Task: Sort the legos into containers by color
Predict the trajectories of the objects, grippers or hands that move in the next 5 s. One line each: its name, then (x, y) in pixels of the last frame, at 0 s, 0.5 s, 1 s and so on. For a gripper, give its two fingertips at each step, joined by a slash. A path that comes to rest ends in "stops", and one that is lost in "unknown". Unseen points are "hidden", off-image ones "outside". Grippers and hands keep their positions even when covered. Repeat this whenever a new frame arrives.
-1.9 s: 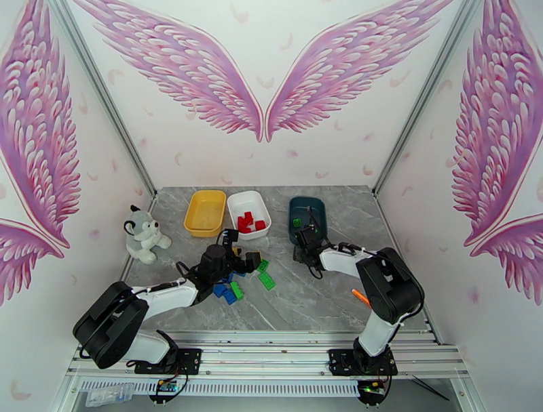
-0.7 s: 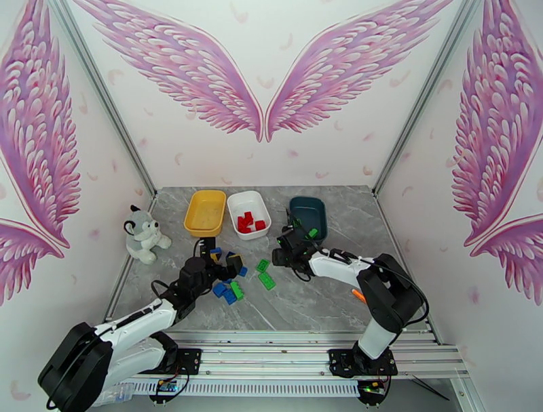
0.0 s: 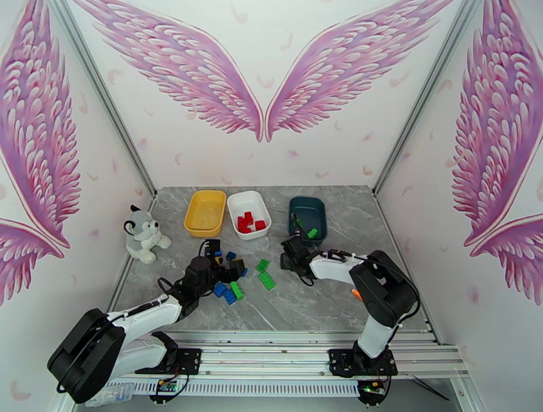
red lego brick: hidden hidden (285, 263) hidden hidden (271, 264) hidden hidden hidden hidden hidden
left gripper: (219, 260)/(241, 263) (219, 259)/(242, 262) (218, 258)/(241, 261) (217, 258)/(240, 260) (216, 258)/(239, 260) (216, 258)/(239, 260) (218, 257)/(240, 260) (219, 257)/(241, 259) (218, 256)/(241, 259) (213, 254)/(237, 256) (207, 260)/(231, 259)
right gripper: (283, 264)/(294, 253) (281, 264)/(294, 254) (277, 255)/(290, 246) (276, 259)/(290, 251) (271, 268)/(286, 260) (270, 274)/(282, 264) (269, 276)/(278, 263) (269, 271)/(276, 259) (272, 265)/(278, 256) (254, 236)/(262, 228) (252, 233)/(264, 225)

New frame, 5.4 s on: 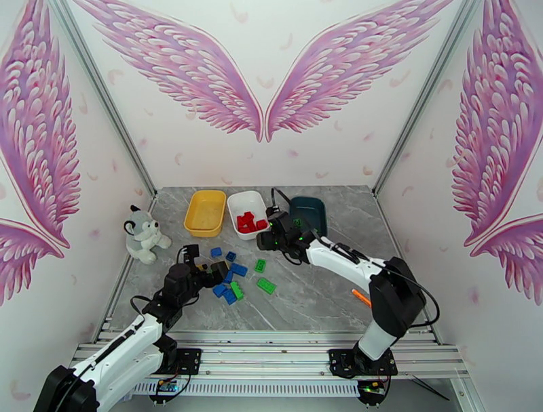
long green lego brick: (266, 286) (266, 286) (266, 286) hidden hidden hidden hidden hidden (300, 229) stops
left gripper: (202, 267)/(226, 265) (203, 271)/(225, 268) (202, 268)/(224, 264) (205, 263)/(228, 260) (216, 255)/(237, 254) (226, 248)/(245, 249) (227, 239)/(248, 240) (229, 230)/(250, 231) (234, 227)/(255, 227) (243, 234)/(263, 236) (253, 241)/(271, 244)
right gripper: (259, 243)/(274, 235) (261, 285)/(273, 272) (262, 294)/(270, 281) (265, 284)/(271, 273) (278, 258)/(285, 248) (295, 233)/(304, 224) (299, 236)/(311, 230) (302, 240)/(318, 236) (303, 244)/(322, 242) (300, 250)/(319, 248) (297, 256)/(315, 254)

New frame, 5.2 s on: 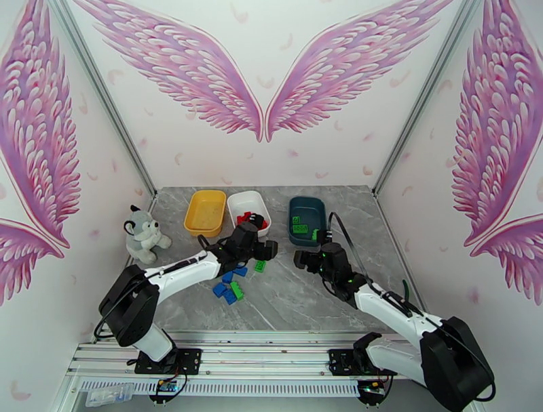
square green lego brick: (260, 265) hidden hidden hidden hidden hidden hidden (304, 235) stops
left gripper: (257, 244)/(275, 248) (256, 254)/(272, 260) (255, 264)/(269, 271) (257, 264)/(267, 269) (283, 235)/(293, 240) (299, 223)/(310, 230) (279, 230)/(293, 236) (239, 246)/(256, 249) (212, 264)/(229, 264) (209, 271)/(225, 271) (213, 275)/(225, 276)
right gripper: (296, 259)/(314, 257) (298, 264)/(316, 262) (300, 269)/(317, 266) (300, 269)/(317, 266) (304, 268)/(321, 267) (305, 270)/(322, 269) (298, 274)/(315, 272) (279, 278)/(295, 272) (259, 282)/(273, 273) (255, 282)/(268, 273) (255, 282)/(268, 273)

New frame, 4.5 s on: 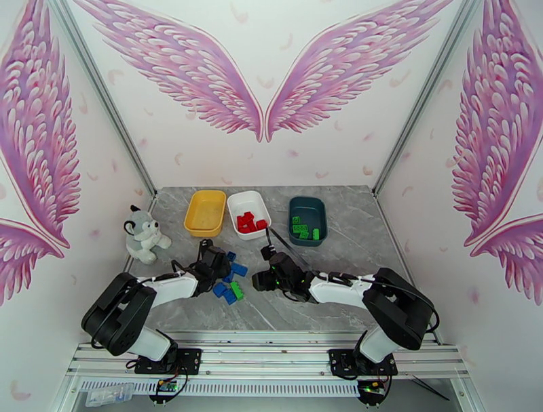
long green lego brick: (237, 290) (238, 293) (239, 294) (239, 294) (239, 294) (239, 294) (239, 294) (239, 294) (239, 294) (241, 292) (251, 281)
left gripper: (210, 271)/(226, 271) (213, 275)/(225, 276) (215, 273)/(226, 274) (229, 263)/(240, 265) (276, 231)/(286, 235) (296, 220)/(310, 224) (258, 232)/(277, 233) (213, 253)/(233, 249) (199, 265)/(219, 261) (200, 267)/(220, 264) (212, 263)/(233, 262)
right gripper: (255, 282)/(268, 273) (255, 282)/(268, 273) (259, 280)/(273, 270) (269, 274)/(284, 267) (299, 260)/(317, 259) (308, 267)/(328, 267) (276, 283)/(291, 275) (247, 302)/(256, 285) (239, 304)/(245, 286) (240, 297)/(246, 288) (254, 284)/(260, 276)

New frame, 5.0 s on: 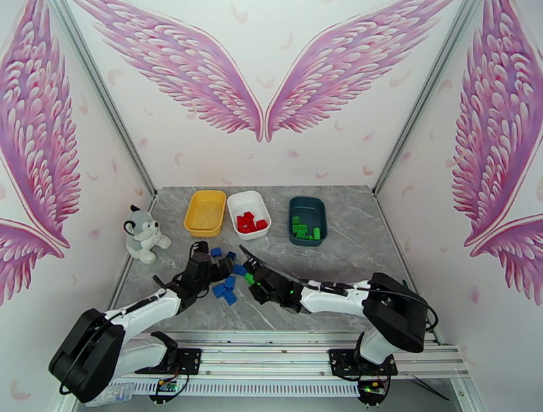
long green lego brick: (251, 281) hidden hidden hidden (305, 231) stops
left gripper: (210, 265)/(231, 263) (238, 248)/(257, 248) (228, 255)/(246, 256) (219, 261)/(236, 263) (221, 259)/(238, 262) (225, 257)/(240, 260) (227, 256)/(240, 259) (226, 252)/(237, 256) (217, 238)/(228, 241) (208, 225)/(220, 226) (203, 230)/(217, 231)
right gripper: (251, 287)/(257, 278) (294, 251)/(300, 242) (292, 239)/(302, 229) (286, 232)/(301, 223) (272, 253)/(289, 246) (271, 258)/(288, 252) (271, 265)/(288, 258) (270, 272)/(286, 264) (265, 277)/(280, 268) (259, 281)/(273, 271) (249, 288)/(261, 276)

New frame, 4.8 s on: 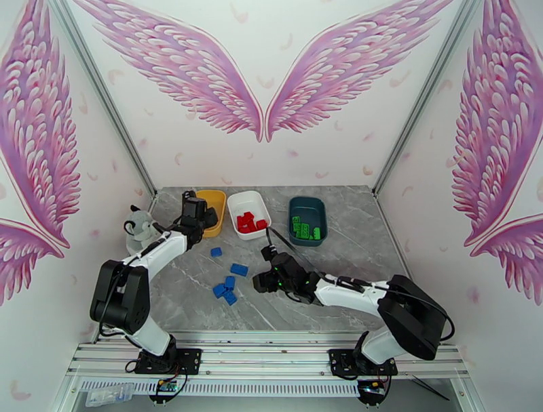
square blue lego brick: (230, 282) (230, 282) (230, 282) hidden hidden hidden hidden (208, 222) (200, 218) stops
left gripper: (202, 216)/(215, 217) (204, 252)/(220, 253) (216, 269)/(232, 271) (220, 274)/(234, 278) (224, 280)/(236, 284) (220, 267)/(232, 270) (212, 241)/(225, 243) (203, 215)/(217, 216) (209, 229)/(224, 231) (211, 243)/(227, 246) (212, 252)/(226, 256)
right gripper: (255, 284)/(269, 273) (238, 294)/(249, 280) (243, 292)/(255, 278) (249, 292)/(261, 279) (256, 292)/(268, 280) (257, 290)/(270, 279) stops

